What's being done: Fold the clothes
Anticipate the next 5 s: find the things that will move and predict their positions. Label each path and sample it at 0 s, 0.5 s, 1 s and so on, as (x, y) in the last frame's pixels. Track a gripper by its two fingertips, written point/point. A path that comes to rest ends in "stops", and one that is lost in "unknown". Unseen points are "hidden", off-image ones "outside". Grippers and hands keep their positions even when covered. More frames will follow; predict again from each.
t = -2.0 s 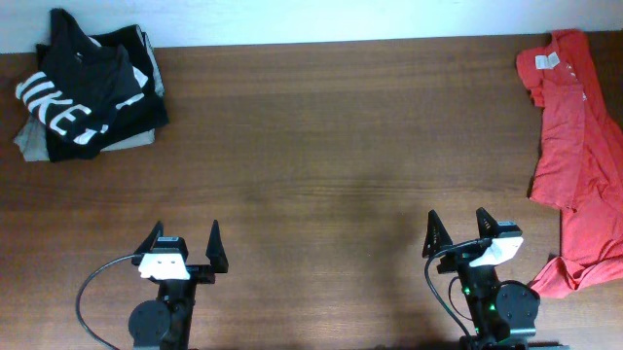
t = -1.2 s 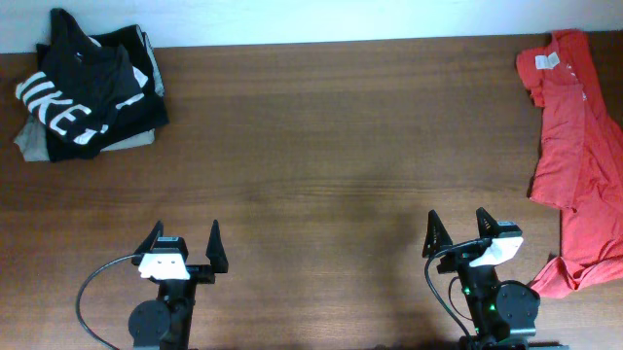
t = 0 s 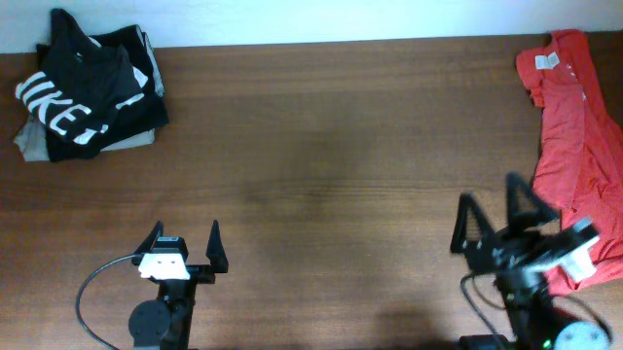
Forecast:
red t-shirt: (584, 167) (584, 167) (584, 167) (584, 167) (584, 167) (565, 158) (492, 161) (397, 184) (354, 194) stops
robot's right gripper: (466, 192)/(510, 173) (523, 74)/(579, 91) (534, 166)/(567, 178) (530, 185)/(548, 191) (531, 188)/(543, 192) (488, 130)/(488, 130) (340, 156)/(340, 156) (271, 160)/(271, 160) (249, 174)/(290, 157) (440, 147)/(483, 164) (437, 198)/(462, 208)

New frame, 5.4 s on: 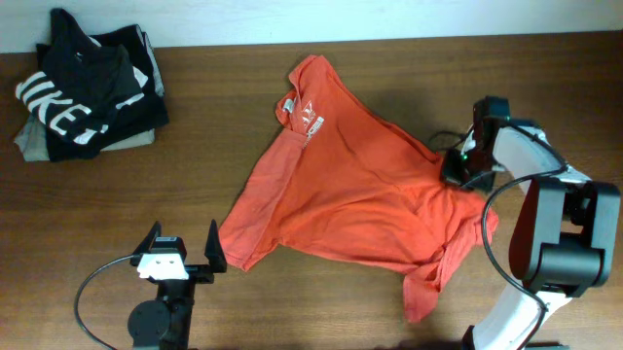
red t-shirt: (355, 190) (372, 166) (382, 156) (386, 152) stops
robot's left gripper: (160, 224)/(212, 223) (160, 224)/(212, 223) (160, 224)/(212, 223) (194, 211)/(246, 239) (243, 125)/(275, 153) (264, 144)/(307, 152) (303, 136)/(346, 144) (300, 140)/(340, 148) (299, 144)/(330, 150) (309, 144)/(348, 153) (308, 149)/(335, 155)
robot's right gripper: (448, 185)/(449, 185) (425, 91)/(466, 107) (480, 90)/(523, 111) stops

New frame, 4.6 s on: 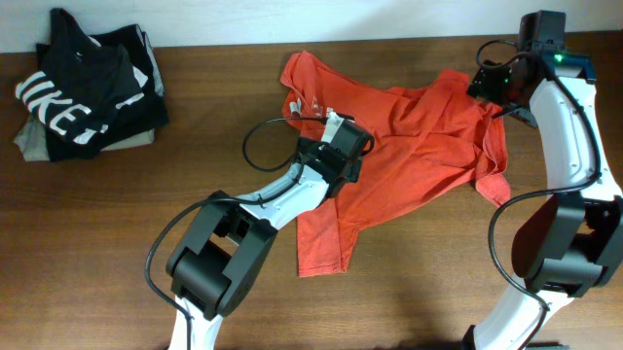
red t-shirt: (386, 152) (386, 152) (386, 152) (383, 152) (357, 155) (350, 156) (350, 156) (348, 156) stops
robot's left gripper: (307, 145)/(347, 154) (308, 148)/(331, 153) (317, 152)/(317, 152) (280, 148)/(280, 148) (218, 156)/(221, 156) (216, 161)/(249, 158) (222, 185)/(250, 184) (198, 193)/(220, 190) (214, 184)/(251, 177) (267, 233)/(301, 224) (269, 239)/(296, 227)

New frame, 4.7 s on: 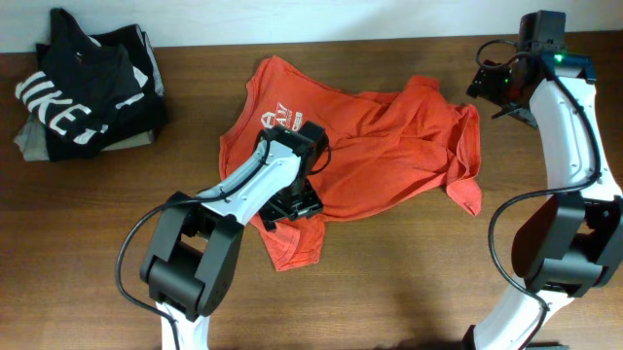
robot's left gripper: (274, 230)/(305, 217) (270, 238)/(294, 228) (279, 232)/(301, 222) (286, 235)/(286, 235) (235, 240)/(235, 240) (201, 242)/(211, 238) (195, 226)/(239, 209) (232, 179)/(278, 175) (229, 191)/(275, 188) stops

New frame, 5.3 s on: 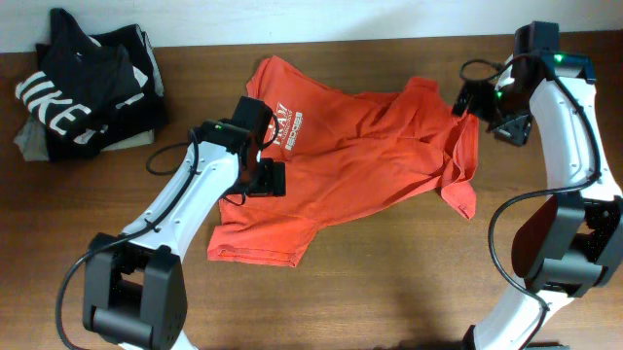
red t-shirt: (337, 161) (337, 161) (337, 161) (341, 161) (349, 164) stops
robot's right gripper: (453, 111)/(493, 132) (435, 155)/(475, 170) (449, 165)/(456, 167) (475, 161)/(475, 161) (519, 146)/(552, 163) (486, 127)/(526, 153) (439, 137)/(480, 152) (448, 147)/(498, 161) (447, 178)/(503, 189) (501, 170)/(541, 201) (505, 199)/(531, 226)

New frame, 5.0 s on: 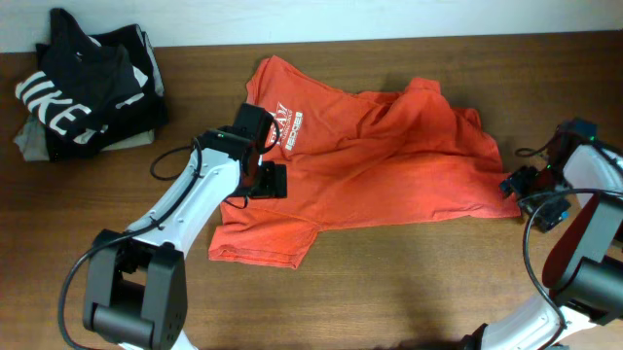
red t-shirt: (350, 164) (350, 164) (362, 167) (362, 167) (365, 164) (366, 176) (341, 162) (353, 57) (348, 114) (344, 154) (343, 157)
robot's left gripper: (233, 191)/(278, 188) (233, 191)/(278, 188) (202, 206)/(248, 199) (217, 215)/(256, 211) (239, 213)/(239, 213) (196, 177)/(196, 177) (183, 70)/(183, 70) (105, 1)/(105, 1) (222, 173)/(222, 173) (205, 214)/(211, 212) (224, 257)/(257, 248)
robot's right gripper: (505, 199)/(531, 226) (508, 206)/(515, 214) (531, 216)/(531, 216) (529, 218)/(529, 218) (527, 219)/(528, 220) (567, 191)/(567, 191) (599, 74)/(599, 75) (612, 42)/(612, 42) (491, 176)/(491, 176) (528, 178)/(530, 180) (499, 165)/(537, 196)

